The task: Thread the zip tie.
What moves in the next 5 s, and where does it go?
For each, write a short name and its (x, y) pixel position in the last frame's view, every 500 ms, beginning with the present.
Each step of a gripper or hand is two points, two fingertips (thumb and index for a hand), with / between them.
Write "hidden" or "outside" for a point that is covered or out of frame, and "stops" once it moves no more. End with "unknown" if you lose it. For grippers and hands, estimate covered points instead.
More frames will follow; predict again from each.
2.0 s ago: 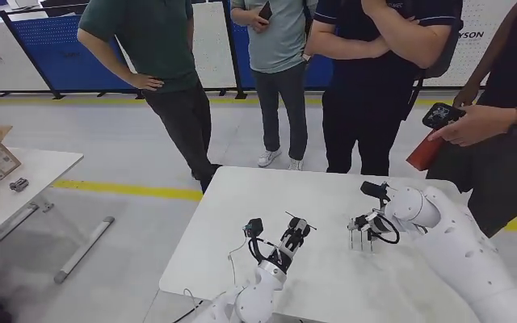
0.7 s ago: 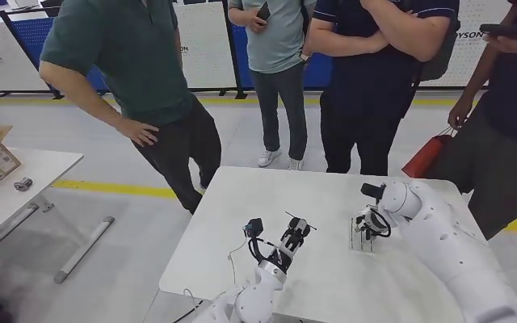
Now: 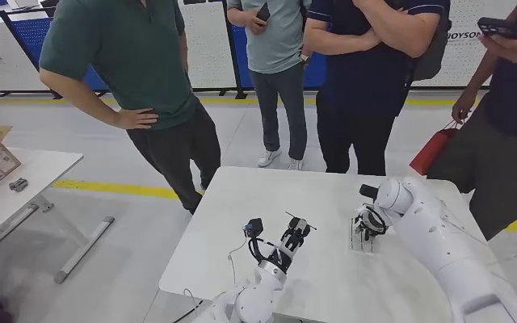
black zip tie: (301, 220) (301, 220) (301, 220) (301, 220) (301, 220) (301, 220) (303, 221) (307, 223) (310, 224) stops
black zip tie: (361, 235) (361, 234) (362, 231) (363, 228) (365, 223) (364, 218) (361, 220) (363, 215) (366, 218) (367, 222) (368, 224)
black smartphone: (501, 28) (473, 49) (469, 23) (465, 2) (460, 2) hidden (451, 2) (452, 3) (451, 5) (445, 12) (435, 22)
red paper bag: (433, 152) (430, 145) (428, 145) (426, 145) (425, 146) (422, 148) (422, 148) (419, 148) (420, 148) (420, 149) (423, 151)
green-shirted person's hand: (152, 109)/(158, 116) (150, 109)/(156, 115) (161, 98)/(166, 105) (170, 88)/(175, 95) (173, 84)/(178, 91) (174, 85)/(179, 93) (183, 86)/(184, 95) (204, 70)/(192, 79) (192, 83)/(192, 93) (172, 84)/(177, 92) (170, 85)/(176, 93)
filming person's hand with watch: (494, 36)/(479, 37) (491, 49)/(457, 52) (476, 24)/(452, 29) (464, 3)/(448, 10) (463, 1)/(447, 7) (460, 0)/(445, 3) (456, 0)/(439, 4) (454, 0)/(437, 7) (460, 1)/(439, 9) (464, 5)/(438, 14) (456, 12)/(428, 27)
filming person's other hand: (466, 118)/(458, 123) (459, 109)/(451, 113) (454, 110)/(448, 113) (451, 111)/(446, 114) (449, 111)/(444, 115) (445, 113)/(440, 118) (443, 113)/(437, 117) (441, 112)/(436, 116) (442, 112)/(436, 116) (443, 113)/(437, 117) (446, 115)/(440, 119)
robot's left gripper: (304, 218)/(305, 218) (304, 218)/(305, 218) (304, 218)/(305, 218) (304, 218)/(305, 218) (304, 218)/(305, 218) (304, 218)/(305, 218) (304, 218)/(305, 218) (313, 222)/(313, 222) (313, 221)/(313, 221) (315, 225)/(316, 225) (315, 225)/(316, 225)
robot's right gripper: (353, 231)/(365, 236) (359, 234)/(360, 234) (356, 229)/(356, 229) (362, 227)/(363, 227) (363, 226)/(363, 226) (364, 216)/(364, 217) (360, 220)/(360, 220) (363, 215)/(363, 215) (364, 213)/(364, 214) (365, 221)/(365, 221) (365, 221)/(365, 221)

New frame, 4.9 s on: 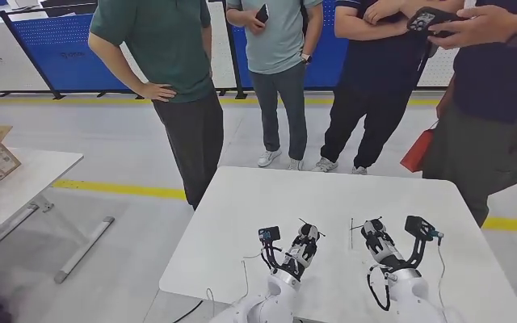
black zip tie: (366, 224) (376, 224) (376, 233) (373, 234) (372, 235) (372, 235) (374, 241) (369, 247) (365, 247) (356, 241) (350, 235)
black smartphone: (436, 22) (431, 22) (436, 1) hidden hidden hidden (436, 3) (434, 15) (431, 39) (426, 65) (420, 88)
red paper bag: (422, 151) (425, 153) (423, 154) (416, 120) (432, 89) (434, 79) (433, 88) (429, 106) (427, 122) (431, 138) (434, 151)
filming person's hand with watch: (457, 13)/(429, 28) (450, 9)/(425, 24) (456, 0)/(440, 3) outside outside outside (452, 0)/(437, 14) (453, 6)/(431, 20) (449, 27)/(424, 40) (441, 55)/(418, 67) (433, 79)/(410, 90)
filming person's other hand: (445, 115)/(439, 119) (448, 116)/(443, 121) (447, 118)/(441, 123) (440, 81)/(431, 85) (451, 29)/(439, 30) (457, 9)/(445, 9) (455, 21)/(444, 23) (452, 47)/(435, 47) (444, 78)/(425, 81) (448, 101)/(433, 108) (454, 118)/(443, 125)
robot's right gripper: (365, 221)/(365, 221) (376, 221)/(376, 221) (375, 230)/(375, 230) (372, 231)/(372, 231) (370, 232)/(370, 232) (370, 232)/(370, 232) (372, 234)/(372, 234) (364, 246)/(364, 246) (364, 246)/(364, 246) (350, 235)/(350, 235) (350, 232)/(350, 232)

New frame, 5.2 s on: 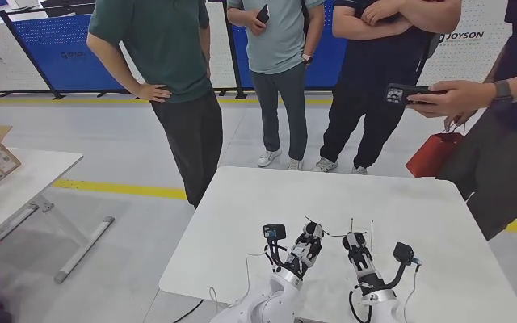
black smartphone: (417, 96) (406, 116) (400, 133) (396, 141) (396, 146) (394, 152) stops
red paper bag: (435, 155) (441, 159) (443, 161) (443, 162) stops
green-shirted person's hand: (166, 86)/(171, 93) (165, 85)/(170, 92) (163, 88)/(168, 96) (157, 97)/(162, 104) (148, 106)/(154, 113) (159, 96)/(165, 104) (170, 87)/(176, 94) stops
filming person's hand with watch: (429, 88)/(407, 98) (418, 109)/(397, 118) (412, 128)/(392, 136) (407, 139)/(388, 145) (406, 144)/(388, 150) (405, 150)/(387, 156) stops
filming person's other hand: (457, 123)/(447, 130) (464, 127)/(452, 133) (471, 128)/(459, 132) (470, 131)/(457, 134) stops

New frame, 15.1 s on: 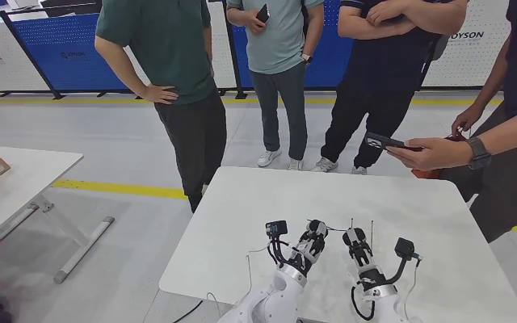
black smartphone: (393, 144) (396, 140) (396, 140) (396, 139) (397, 136) (399, 133) (400, 130) (403, 121) (407, 111) (412, 99) (422, 77)
red paper bag: (439, 159) (438, 159) (437, 159) (437, 159) (435, 158) (433, 157) (431, 156) (435, 150) (440, 142) (445, 133) (450, 122)
green-shirted person's hand: (174, 87)/(179, 94) (169, 93)/(174, 100) (162, 101)/(170, 107) (162, 101)/(170, 107) (167, 96)/(174, 102) (173, 91)/(178, 97) (178, 85)/(183, 92) stops
filming person's hand with watch: (405, 143)/(386, 148) (407, 139)/(389, 144) (407, 138)/(389, 144) (407, 137)/(389, 143) (409, 135)/(390, 140) (411, 131)/(391, 137) (413, 128)/(393, 133) (417, 119)/(396, 124) (421, 107)/(400, 114) (427, 94)/(405, 101) (440, 69)/(416, 79)
filming person's other hand: (465, 129)/(452, 135) (464, 130)/(452, 135) (463, 130)/(451, 135) (463, 129)/(451, 134) (461, 127)/(448, 131) (458, 124)/(443, 126) (455, 121)/(439, 122) (457, 109)/(443, 111) (460, 94)/(449, 98) (463, 78)/(454, 82) (469, 55)/(457, 58)
robot's right gripper: (348, 228)/(348, 228) (348, 229)/(348, 229) (349, 230)/(359, 242) (348, 231)/(364, 246) (337, 235)/(366, 242) (329, 238)/(364, 239) (327, 236)/(362, 237) (327, 234)/(362, 235) (327, 231)/(346, 230) (327, 230)/(343, 229) (330, 228)/(337, 227)

